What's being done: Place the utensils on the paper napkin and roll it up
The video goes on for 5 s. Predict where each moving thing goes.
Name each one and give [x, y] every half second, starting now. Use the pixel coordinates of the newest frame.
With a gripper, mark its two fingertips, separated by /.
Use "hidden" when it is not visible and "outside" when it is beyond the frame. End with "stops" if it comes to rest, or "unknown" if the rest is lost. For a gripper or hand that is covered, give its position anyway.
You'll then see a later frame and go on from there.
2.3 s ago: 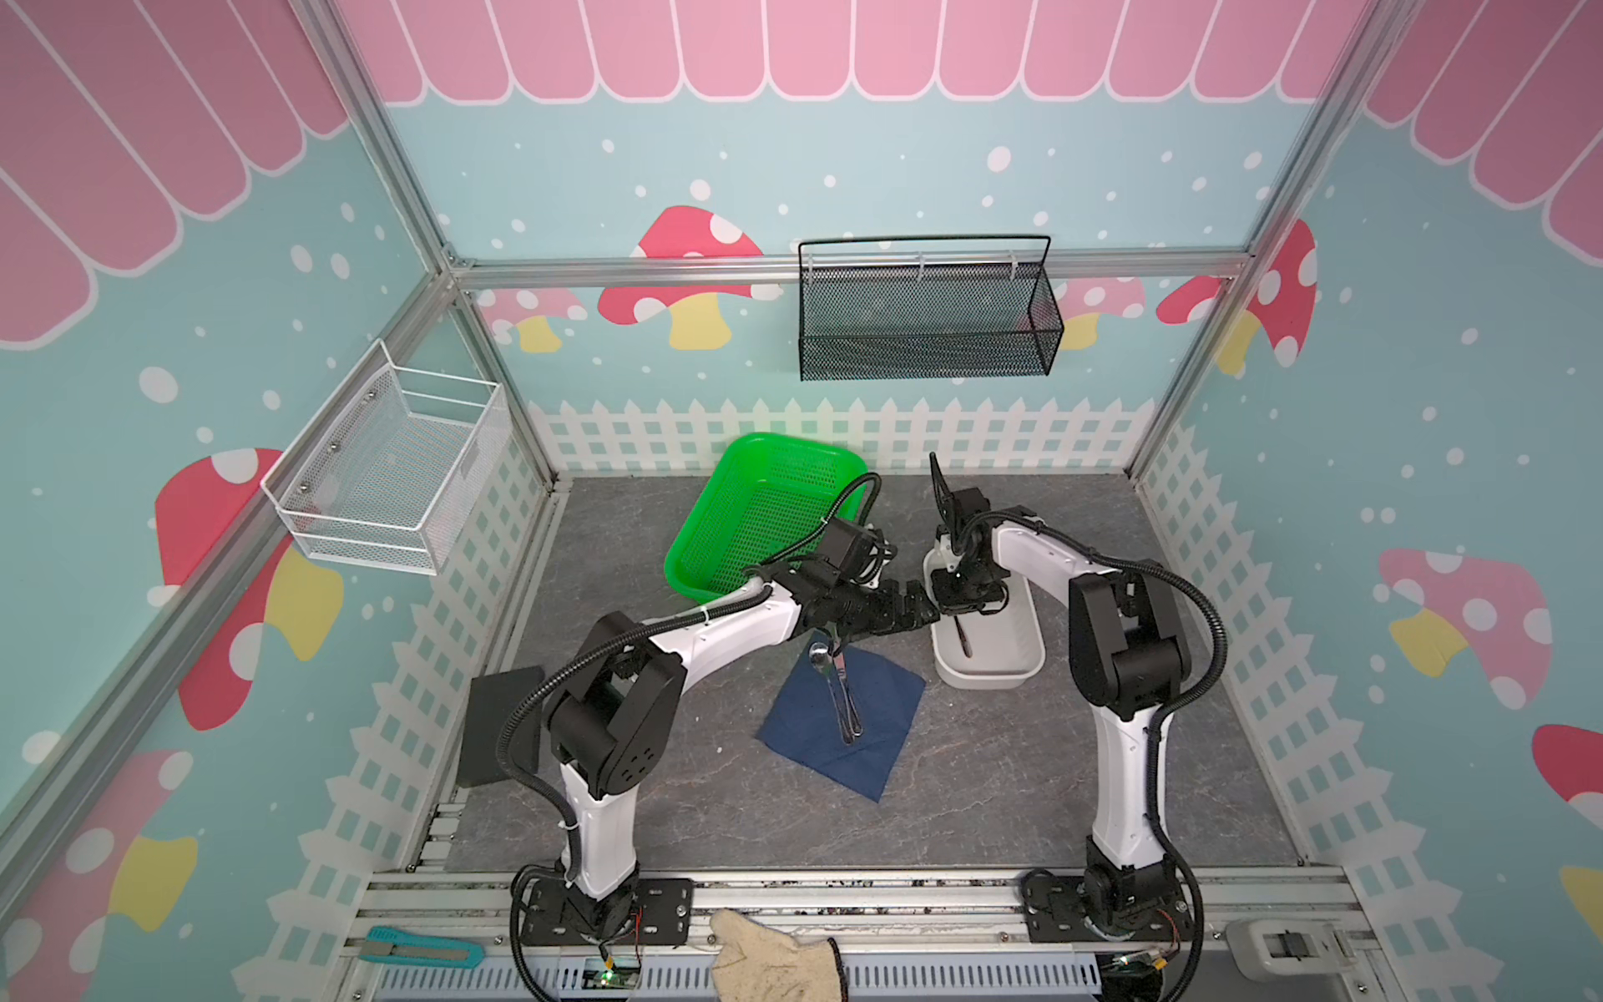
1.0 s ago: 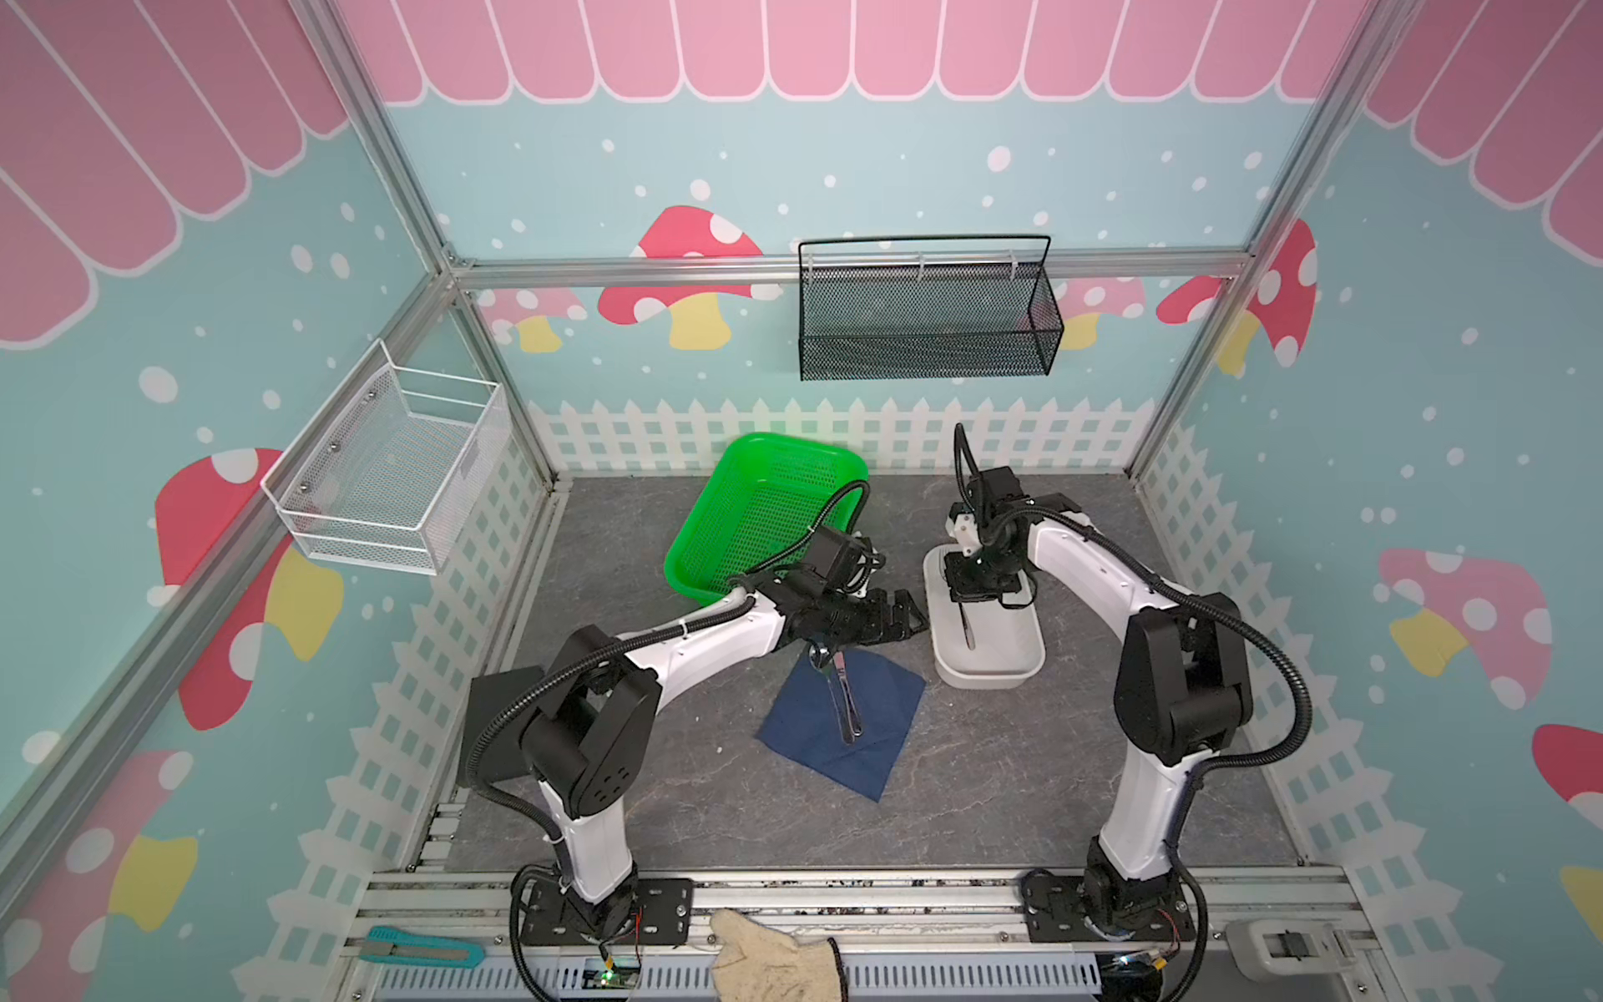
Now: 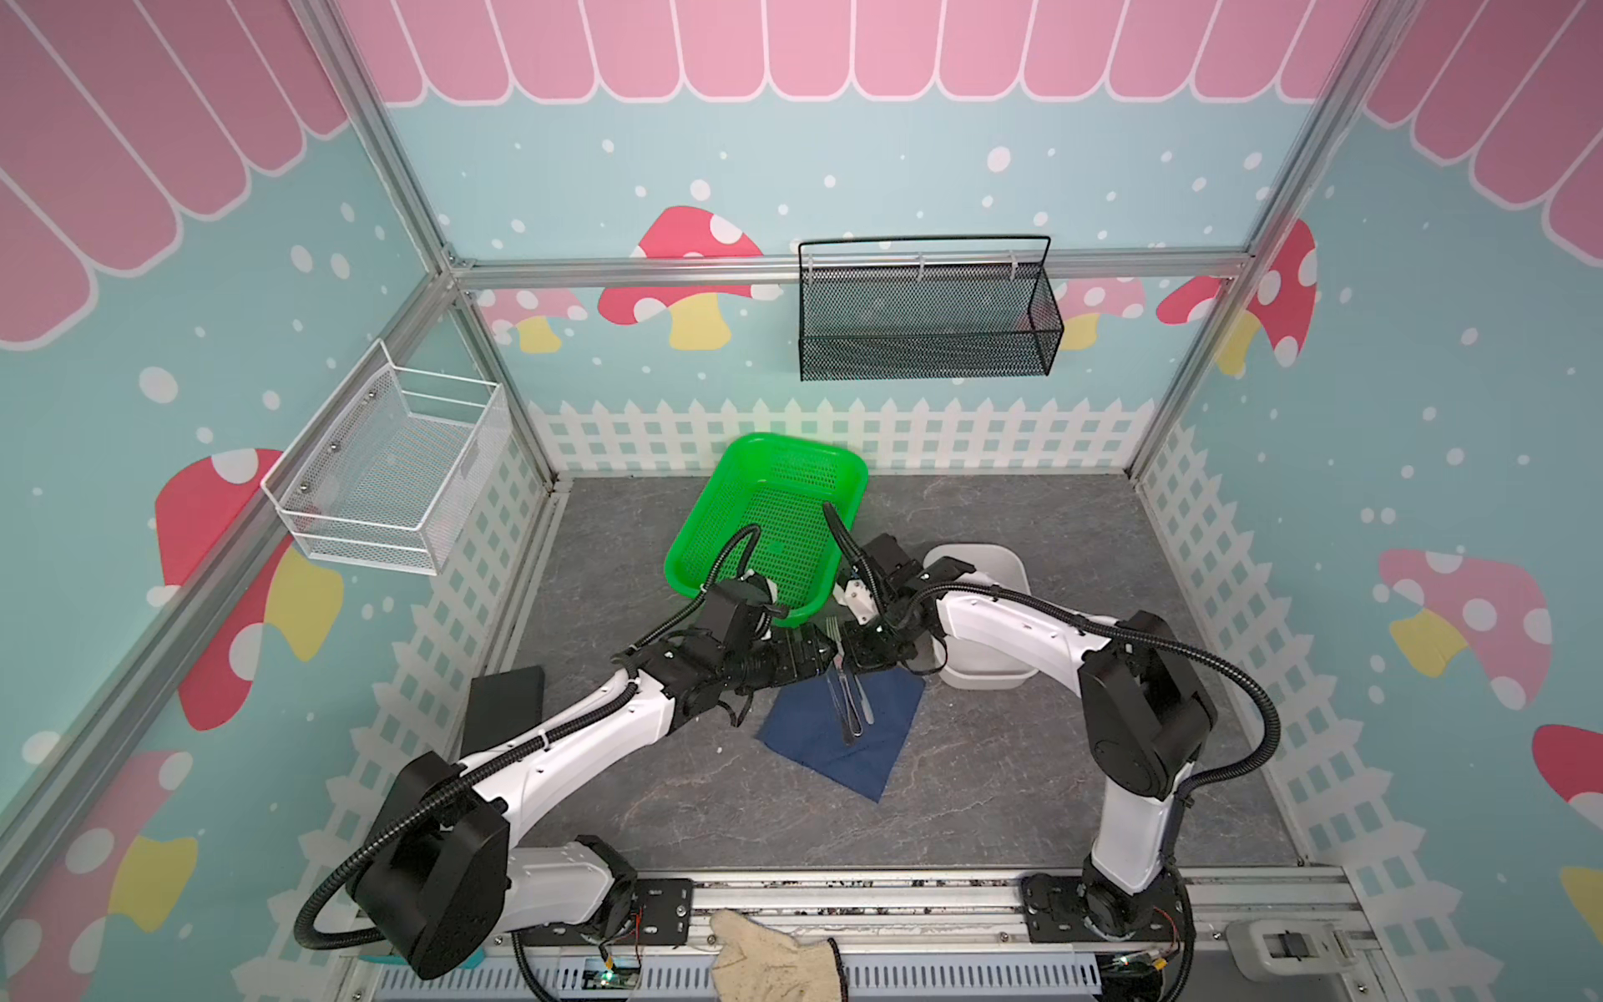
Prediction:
robot's left gripper: [783, 664]/[834, 648] [760, 671]/[812, 653] [763, 666]/[815, 648] [764, 669]/[815, 651] [764, 670]/[815, 652] [765, 670]/[816, 651] [765, 670]/[816, 652] [765, 670]/[816, 652] [769, 668]/[818, 650] [785, 717]/[833, 707] [791, 733]/[837, 724]
robot's right gripper: [845, 667]/[848, 667] [819, 686]/[823, 686] [813, 698]/[817, 697] [816, 696]/[821, 696] [821, 694]/[825, 693] [826, 688]/[830, 688] [830, 690]/[834, 689] [826, 686]/[836, 684] [872, 662]/[884, 661] [897, 727]/[910, 727] [885, 781]/[901, 783]

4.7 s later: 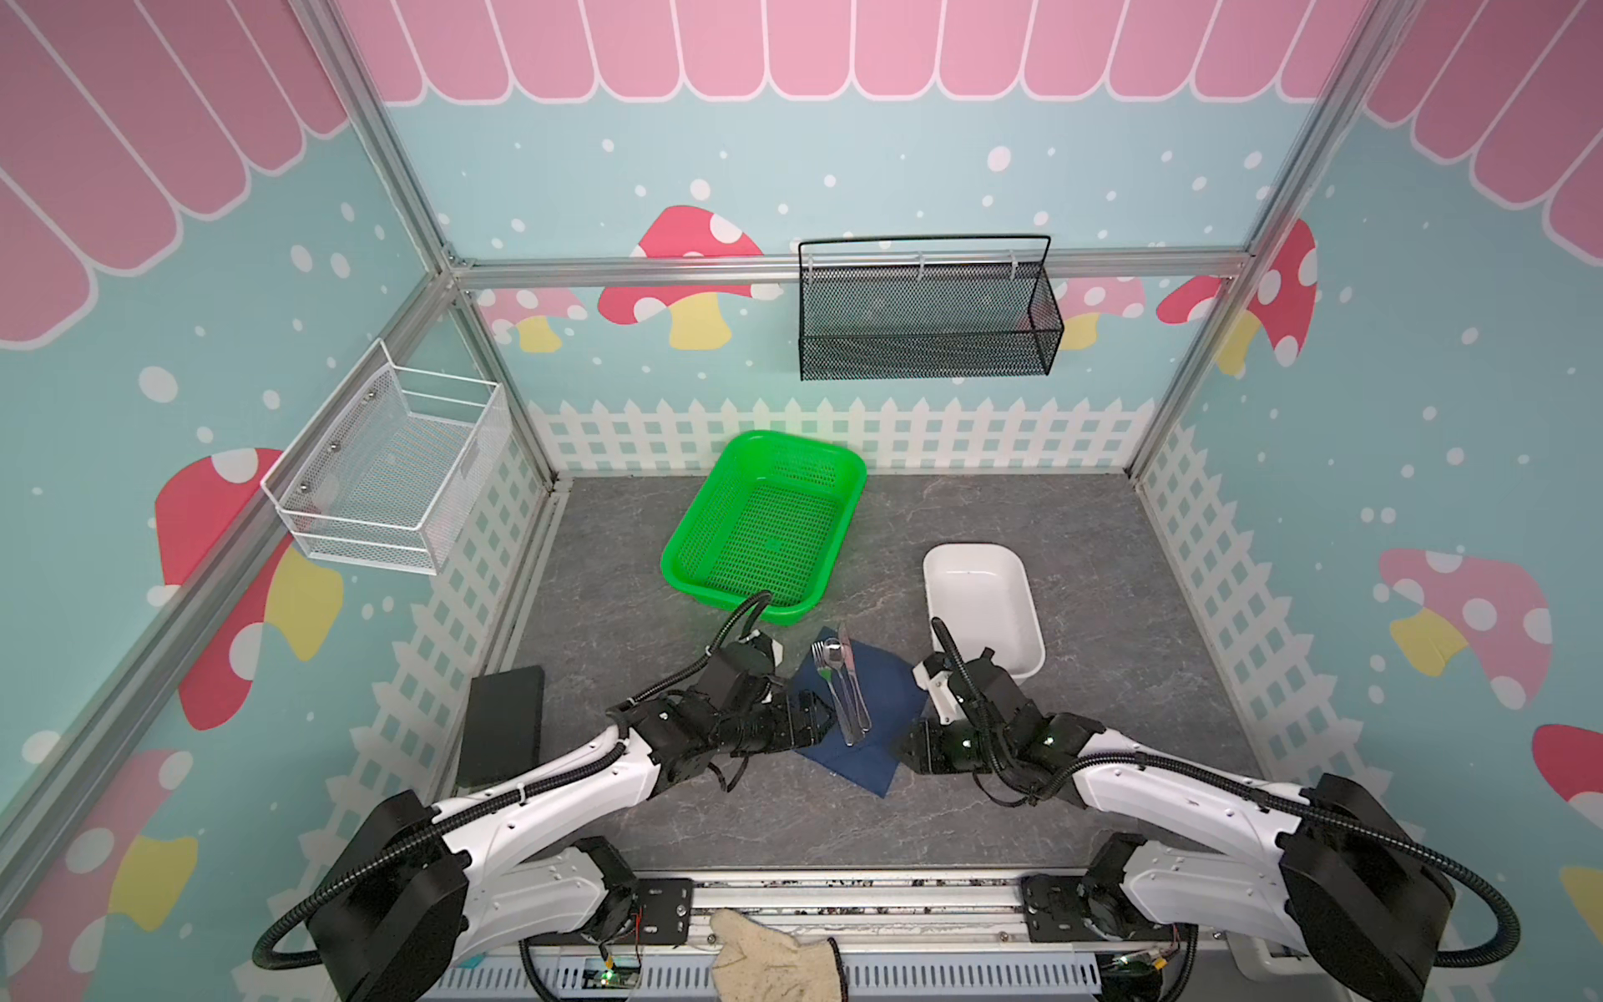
robot's left gripper: [786, 727]/[834, 717] [789, 732]/[836, 723] [790, 732]/[837, 722] [789, 727]/[836, 715] [785, 733]/[831, 720] [787, 735]/[834, 723] [809, 744]/[842, 746] [836, 742]/[872, 761] [848, 731]/[875, 750] [841, 726]/[858, 735] [831, 719]/[851, 727]
robot's right gripper: [888, 749]/[904, 748] [885, 786]/[901, 789] [884, 782]/[903, 787] [877, 778]/[896, 784] [871, 764]/[890, 771] [858, 747]/[877, 753] [866, 729]/[882, 736] [867, 726]/[881, 733] [870, 725]/[884, 733] [877, 725]/[892, 732] [868, 727]/[874, 729]

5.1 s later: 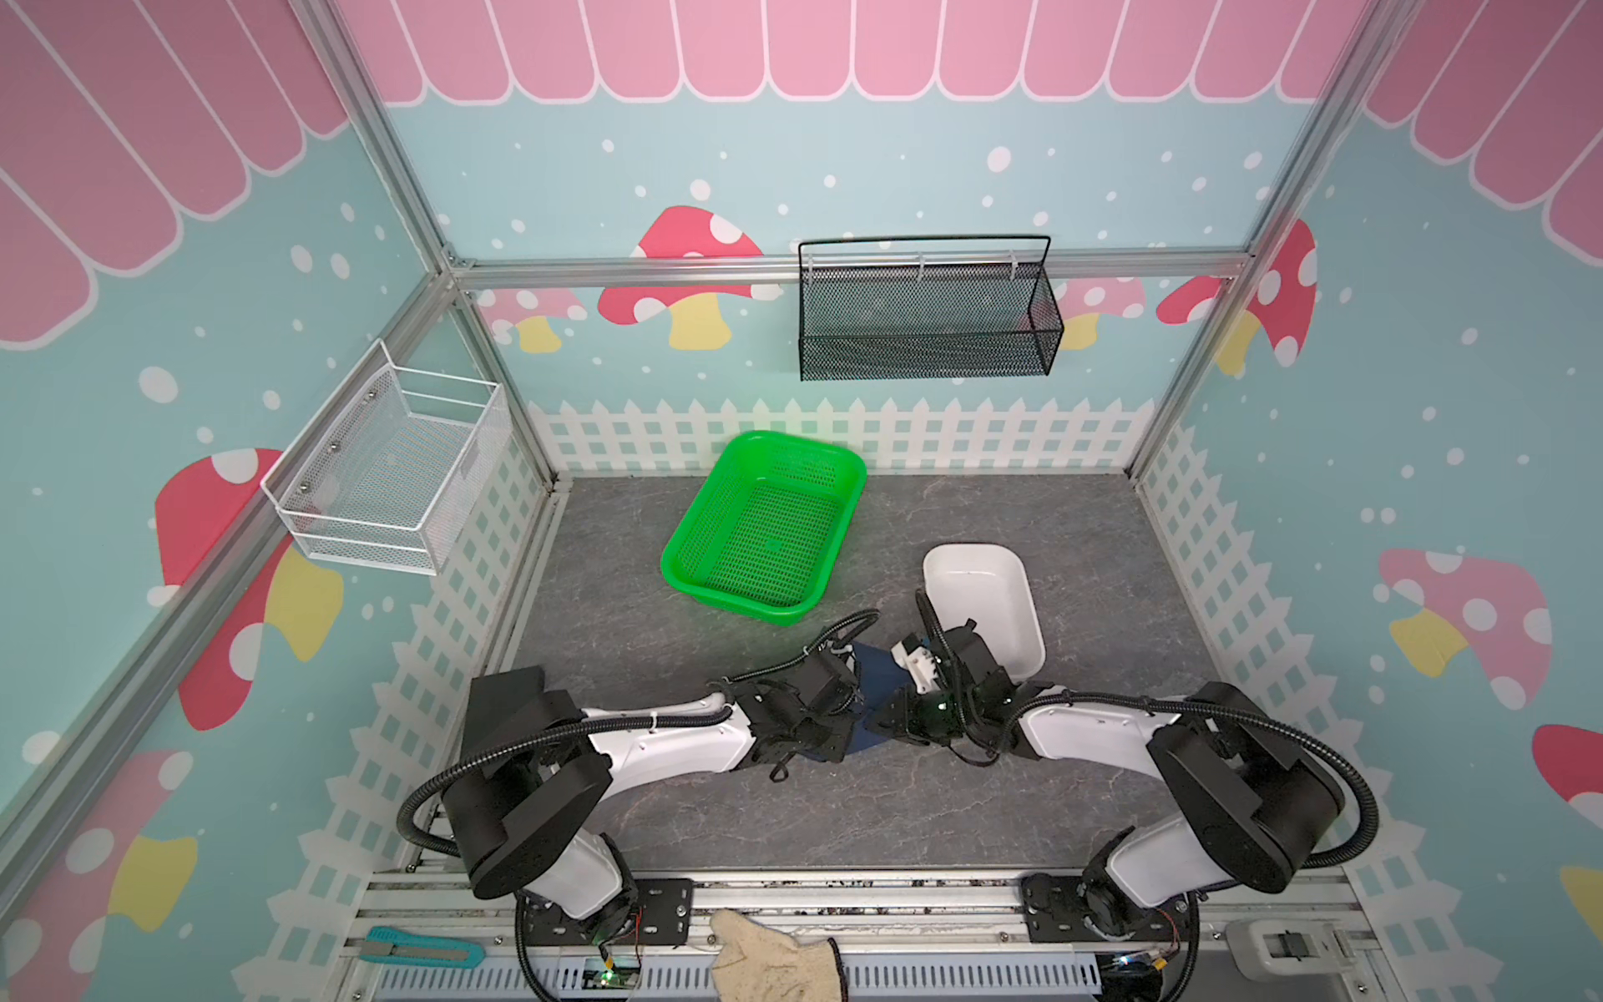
robot's left gripper: [830, 720]/[850, 728] [825, 718]/[852, 726] [845, 739]/[861, 739] [827, 752]/[842, 750] [826, 752]/[842, 750] [826, 752]/[840, 750] [814, 750]/[825, 748] stops
robot's right gripper: [866, 724]/[871, 726] [870, 731]/[874, 733] [870, 731]/[875, 732] [870, 731]/[875, 733] [875, 718]/[882, 719] [886, 722]/[892, 722] [883, 741]/[889, 742] [888, 745]/[895, 745] [898, 746]/[904, 746] [887, 747]/[891, 747] [903, 749]/[909, 749]

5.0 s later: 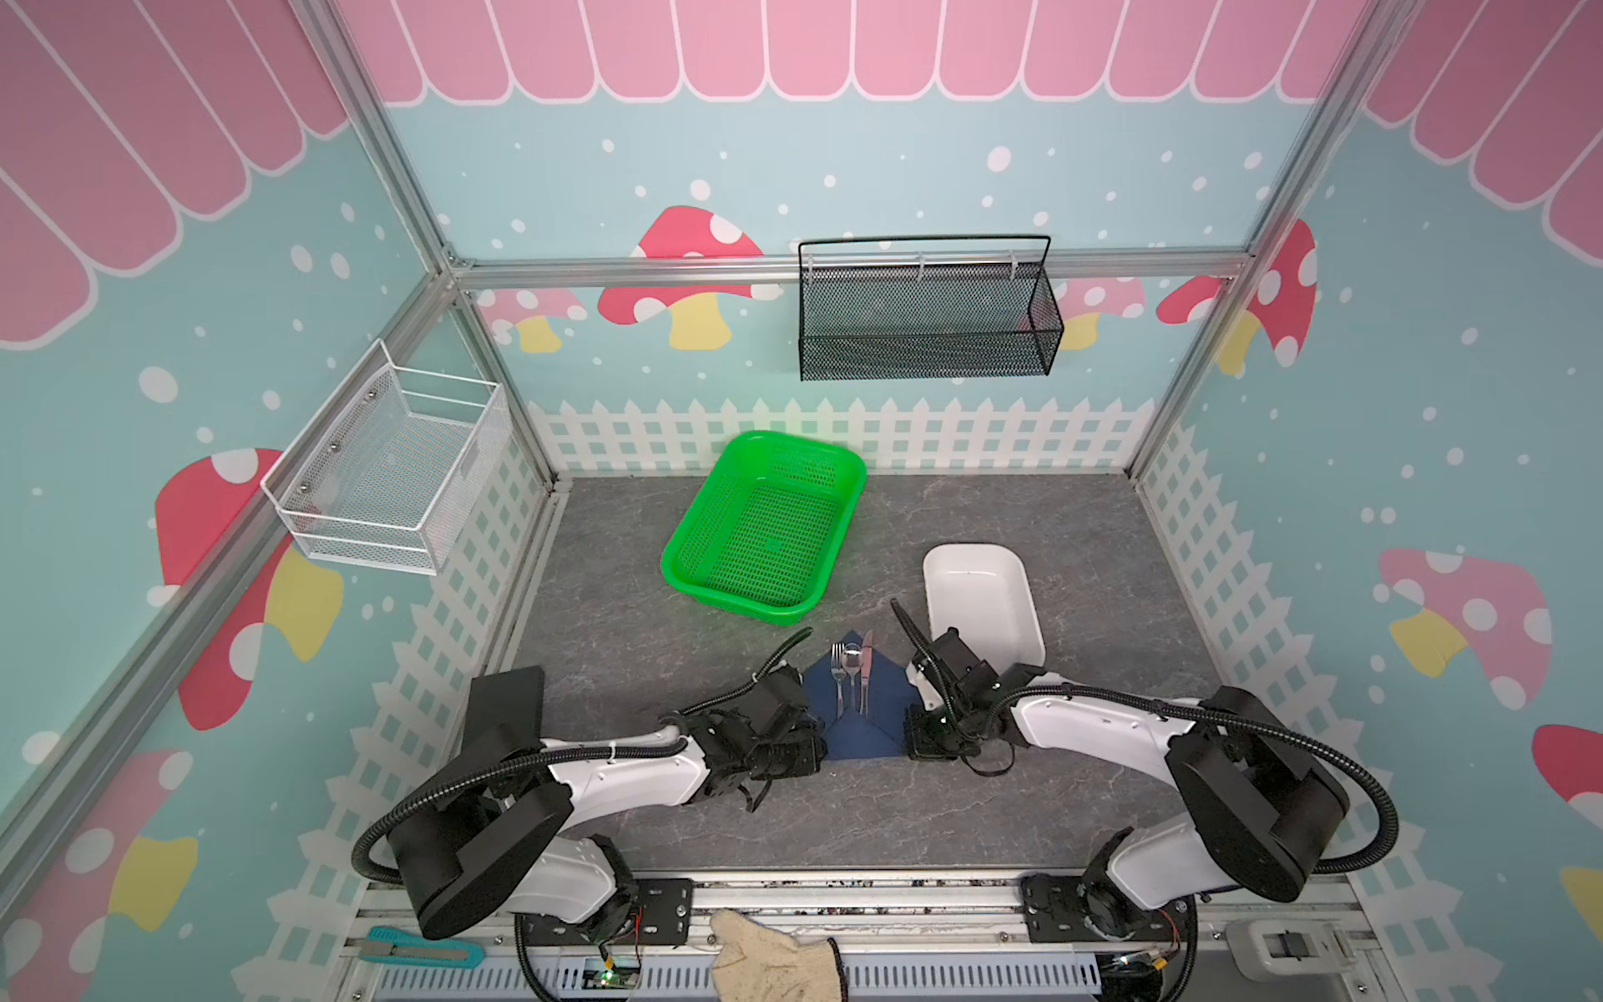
robot's left gripper: [814, 752]/[826, 750] [814, 752]/[825, 751] [812, 753]/[825, 752] [812, 729]/[827, 727] [806, 756]/[822, 754] [854, 726]/[867, 726] [873, 740]/[882, 739] stops
robot's right gripper: [903, 749]/[909, 749] [870, 717]/[876, 717] [879, 750]/[884, 750] [880, 749]/[886, 749] [881, 749]/[886, 749] [881, 749]/[886, 749] [881, 748]/[886, 749] [891, 741]/[899, 742] [923, 696]/[936, 699] [948, 652]/[962, 656] [922, 717]/[938, 722]

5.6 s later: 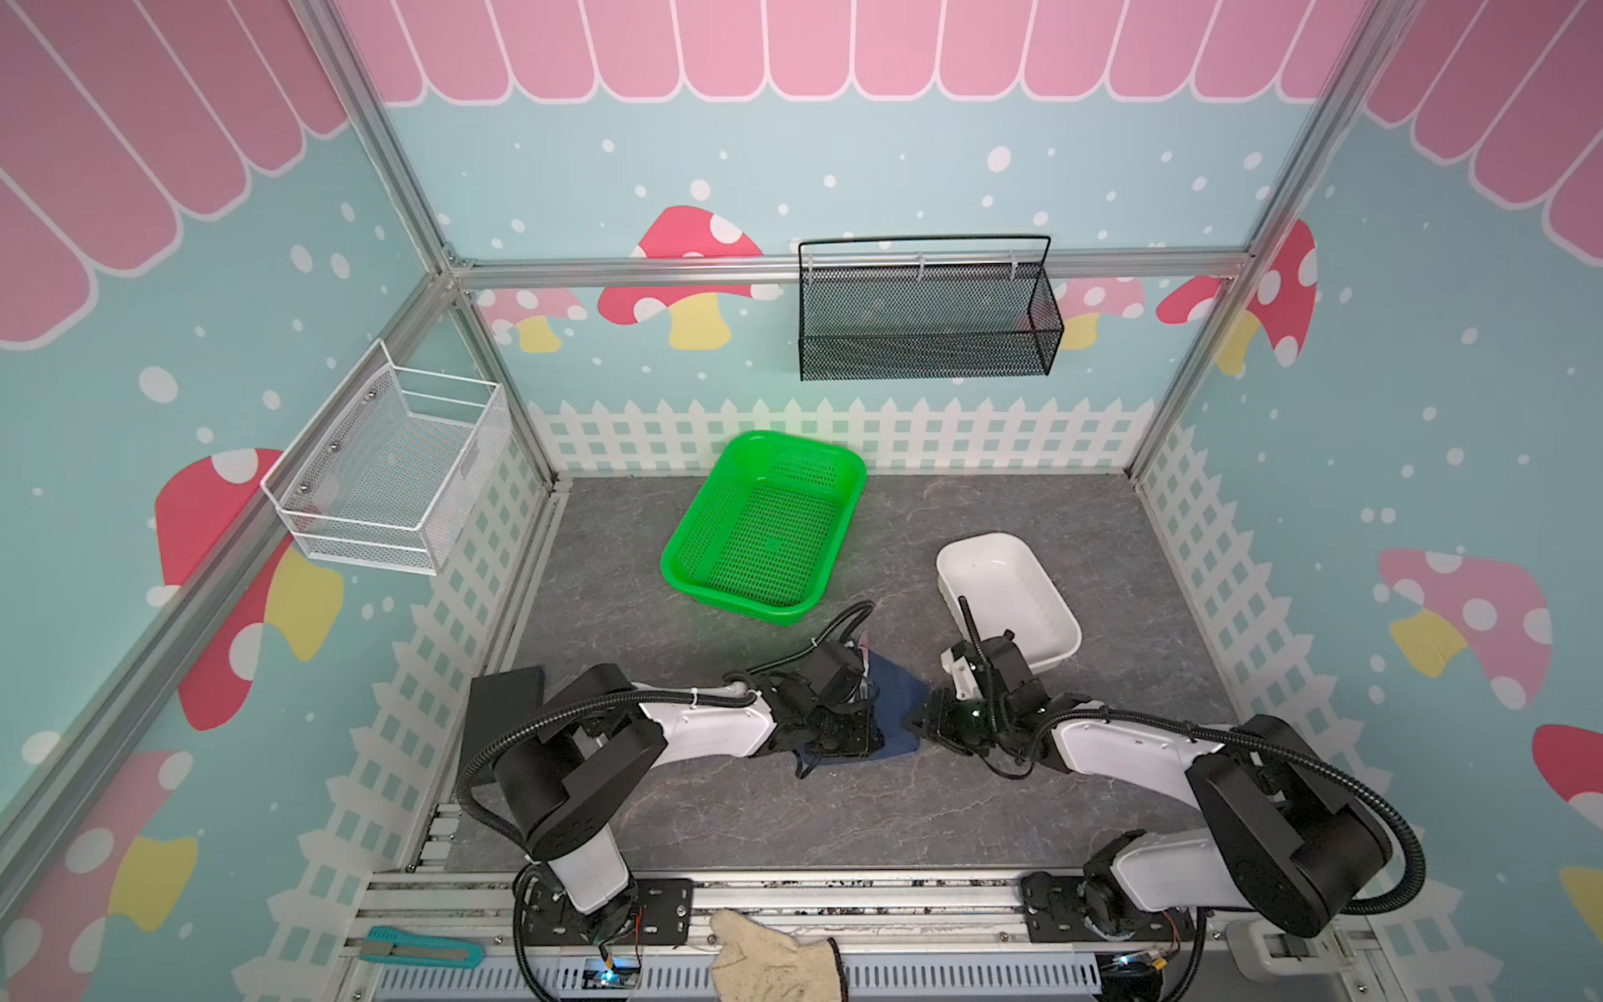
robot's right gripper: [902, 722]/[921, 731] [888, 708]/[904, 718] [875, 680]/[892, 689] [889, 726]/[908, 734] [886, 712]/[905, 723] [884, 693]/[899, 705] [900, 731]/[918, 744] [902, 735]/[921, 750] [893, 700]/[908, 715] [889, 699]/[899, 707] [895, 698]/[896, 699]

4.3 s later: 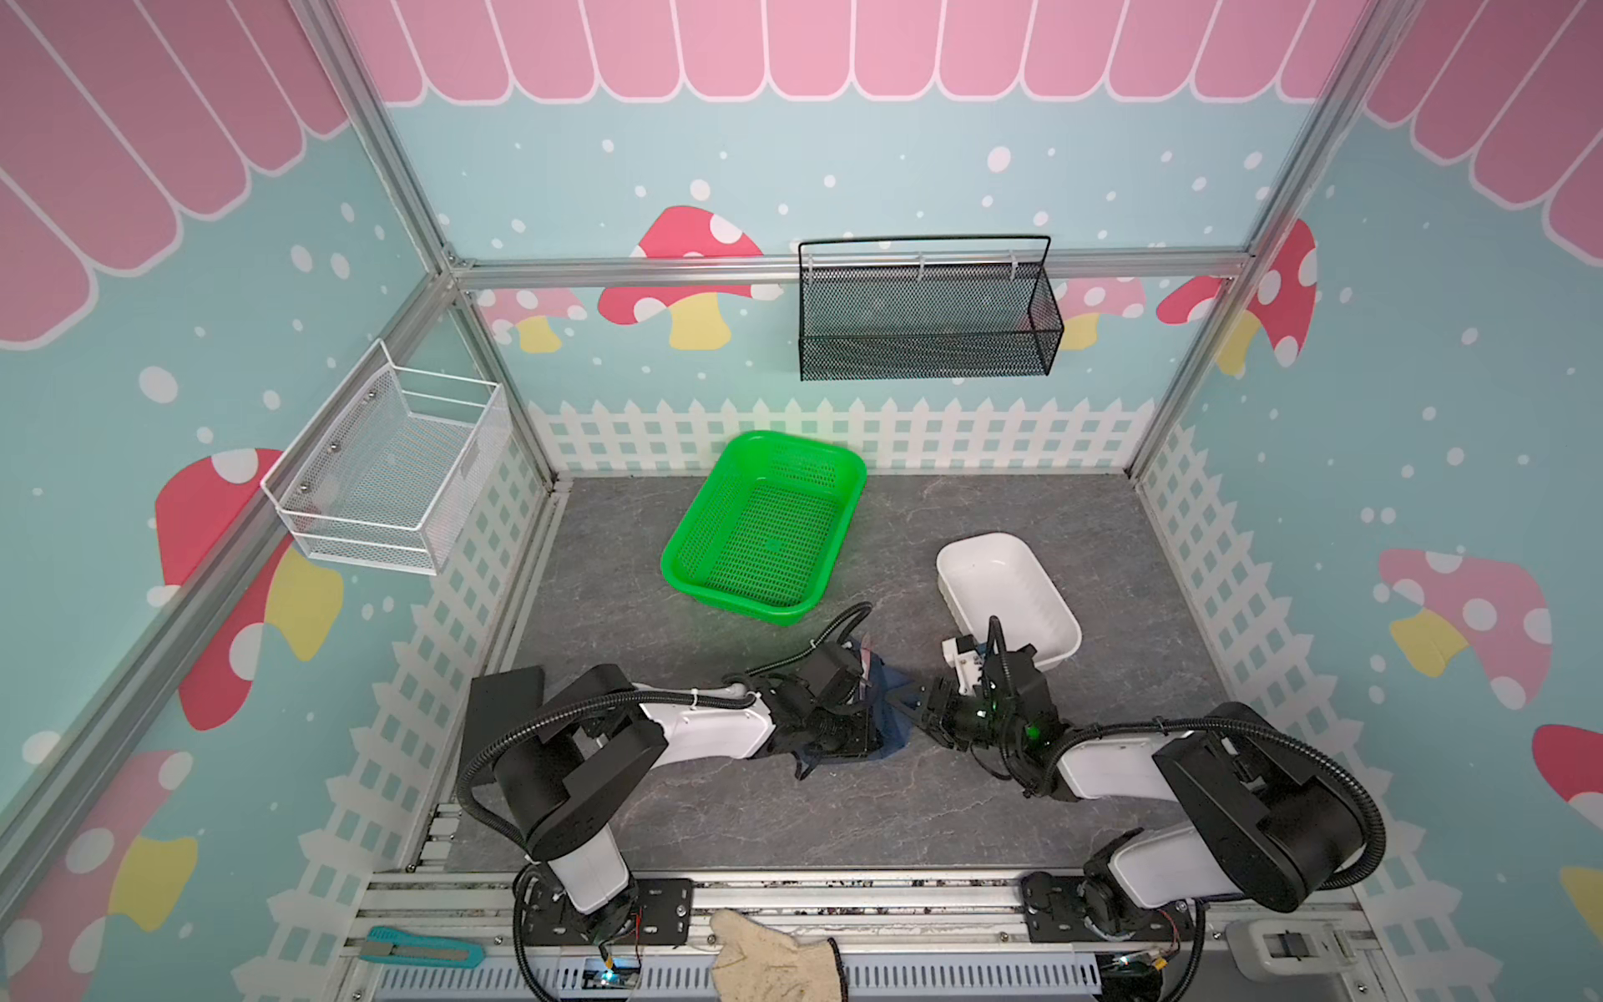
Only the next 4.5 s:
robot's left gripper: [874, 743]/[882, 743] [874, 733]/[886, 733] [857, 736]/[867, 735] [854, 746]/[862, 746] [856, 742]/[864, 742] [834, 733]/[842, 731] [835, 734]/[842, 733] [820, 714]/[840, 707] stops
robot's right gripper: [887, 696]/[901, 710] [896, 703]/[898, 704] [893, 697]/[894, 698] [880, 695]/[882, 696] [859, 703]/[862, 704] [855, 706]/[857, 707] [842, 711]/[848, 712] [836, 721]/[850, 721] stops

